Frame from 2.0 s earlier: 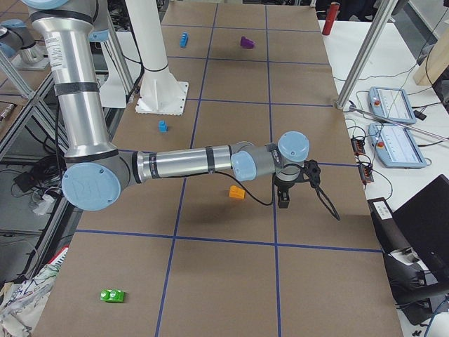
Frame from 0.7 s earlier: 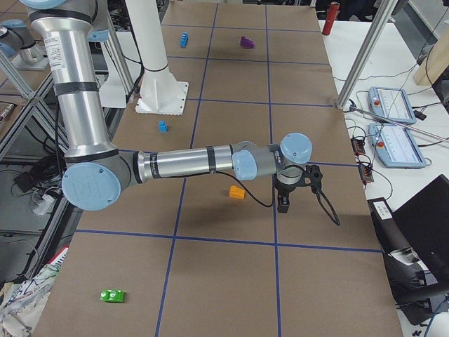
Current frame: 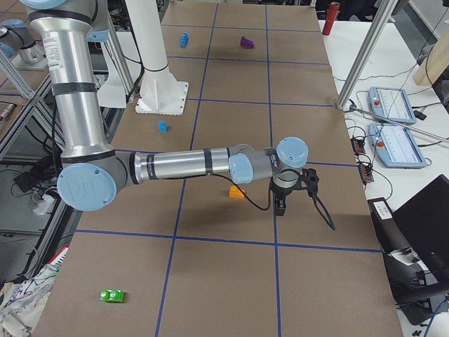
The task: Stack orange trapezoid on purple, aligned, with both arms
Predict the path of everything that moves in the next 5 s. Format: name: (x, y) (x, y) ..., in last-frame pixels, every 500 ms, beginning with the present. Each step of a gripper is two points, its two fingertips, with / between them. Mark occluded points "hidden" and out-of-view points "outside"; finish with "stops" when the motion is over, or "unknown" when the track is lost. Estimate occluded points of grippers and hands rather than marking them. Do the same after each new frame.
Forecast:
purple trapezoid block: (247, 43) (247, 43) (247, 43) (247, 43) (247, 43) (247, 43) (247, 43) (248, 43) (249, 45) (254, 52) (253, 72)
robot's left gripper: outside/(258, 5) outside/(258, 4) (259, 0)/(259, 6) (259, 9)/(258, 15) (256, 24)/(254, 30) (250, 37)/(247, 44) (247, 40)/(245, 46) (246, 41)/(244, 46) (249, 44)/(249, 47) (252, 61)/(251, 64) (250, 83)/(249, 87)

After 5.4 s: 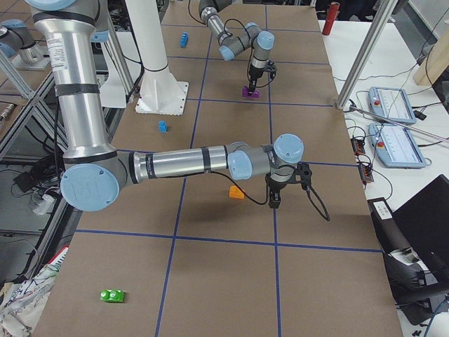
orange trapezoid block: (237, 192) (237, 192) (237, 192) (237, 192) (237, 192) (237, 192) (237, 192) (237, 192) (237, 193) (238, 191) (255, 154)
robot's left gripper: (249, 92)/(249, 96) (247, 96)/(247, 100) (246, 97)/(246, 101) (245, 98)/(245, 102) (250, 91)/(250, 101) (255, 87)/(256, 97) (256, 86)/(256, 96) (256, 86)/(256, 96) (256, 85)/(257, 95) (257, 84)/(257, 94) (259, 73)/(259, 82)
robot's right gripper: (270, 182)/(272, 204) (270, 182)/(271, 204) (270, 182)/(271, 204) (270, 182)/(271, 204) (267, 182)/(268, 203) (259, 182)/(258, 201) (251, 183)/(248, 201) (242, 183)/(240, 202) (235, 186)/(233, 203) (236, 187)/(235, 194) (252, 153)/(252, 159)

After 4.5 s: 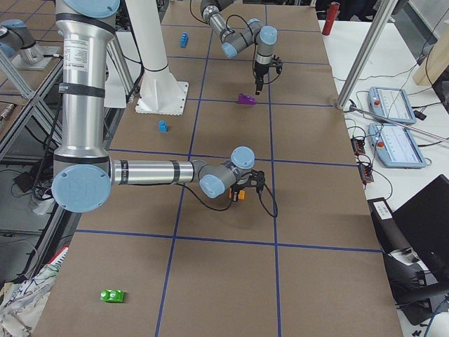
orange trapezoid block: (237, 194) (254, 157) (252, 130) (248, 106) (245, 90) stops
robot's left gripper: (257, 84)/(257, 94) (259, 74)/(259, 83) (258, 59)/(256, 67) (259, 51)/(256, 59) stops
robot's right gripper: (236, 188)/(235, 195) (251, 156)/(251, 163) (251, 113)/(250, 118) (244, 91)/(243, 96) (242, 90)/(241, 94) (243, 91)/(242, 95) stops

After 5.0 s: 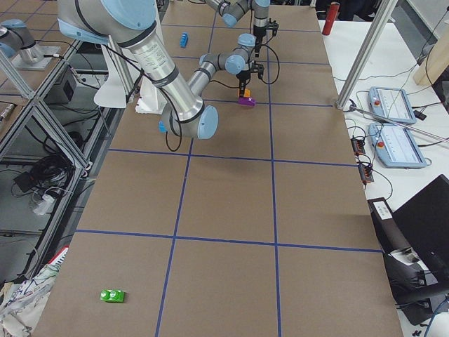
robot's left gripper: (258, 49)/(256, 57) (258, 49)/(256, 57) (258, 49)/(256, 57) (258, 48)/(256, 56) (258, 48)/(255, 56) (258, 48)/(255, 56) (259, 38)/(256, 45) (262, 16)/(258, 23) (264, 1)/(260, 8) outside/(259, 4) outside/(261, 4)
robot's right gripper: (241, 94)/(241, 98) (241, 96)/(241, 100) (242, 97)/(241, 101) (242, 97)/(242, 101) (241, 98)/(241, 102) (244, 88)/(243, 99) (257, 96)/(255, 109) (266, 143)/(267, 159) (271, 185)/(273, 206) (268, 202)/(270, 225) (271, 201)/(273, 224)

